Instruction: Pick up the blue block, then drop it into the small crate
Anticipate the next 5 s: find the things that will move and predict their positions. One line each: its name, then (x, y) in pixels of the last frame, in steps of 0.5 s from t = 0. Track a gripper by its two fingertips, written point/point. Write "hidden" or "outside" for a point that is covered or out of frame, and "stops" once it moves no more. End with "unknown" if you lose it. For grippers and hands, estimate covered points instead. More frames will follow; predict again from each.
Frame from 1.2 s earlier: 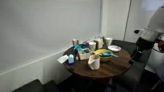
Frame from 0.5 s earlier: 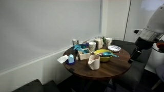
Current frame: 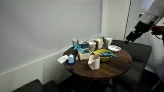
gripper: (132, 42)/(125, 43) (130, 39)/(123, 40) (127, 42)/(120, 42) (114, 41)/(109, 43) (111, 41)/(106, 43) (108, 42)/(103, 43) (104, 43)/(98, 44) (103, 44)/(97, 45) (102, 46)/(96, 48) (103, 48)/(96, 50) (102, 48)/(96, 50)

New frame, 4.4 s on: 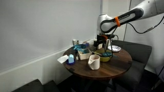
blue block: hidden hidden hidden hidden hidden (98, 46) (92, 42) (86, 42) (86, 44) (87, 46) hidden
gripper: (103, 48)/(96, 50) (103, 48)/(96, 50) (102, 49)/(96, 50) (101, 50)/(96, 51) (101, 51)/(98, 51) (100, 47)/(98, 48) (95, 41)/(93, 41) (87, 40)/(84, 40) (87, 43)/(85, 44) (88, 45)/(86, 46) (90, 44)/(85, 45)

